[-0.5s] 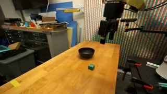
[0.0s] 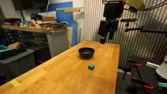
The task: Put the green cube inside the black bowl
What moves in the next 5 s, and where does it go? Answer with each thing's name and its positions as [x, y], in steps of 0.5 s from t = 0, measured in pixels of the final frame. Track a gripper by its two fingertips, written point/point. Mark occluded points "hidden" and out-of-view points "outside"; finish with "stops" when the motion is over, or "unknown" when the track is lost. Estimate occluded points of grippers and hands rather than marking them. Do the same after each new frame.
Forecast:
green cube: [91, 67] [91, 67] [91, 67] [91, 67] [91, 67] [91, 67] [91, 67] [90, 66] [87, 58] [86, 47] [87, 44]
gripper: [110, 39]/[102, 43] [106, 41]/[99, 45] [101, 46]/[95, 52] [96, 53]/[91, 59] [95, 59]/[90, 66] [94, 62]/[90, 68] [94, 66]/[92, 70] [93, 65]/[91, 68] [89, 58]/[87, 60] [88, 48]/[86, 49] [90, 44]/[87, 45]

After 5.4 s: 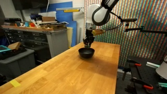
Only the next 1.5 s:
green cube: [87, 46] [86, 51] [85, 52] [85, 53]
gripper: [89, 47]/[87, 48] [88, 51]/[85, 52] [89, 50]/[83, 52] [92, 47]/[86, 49]

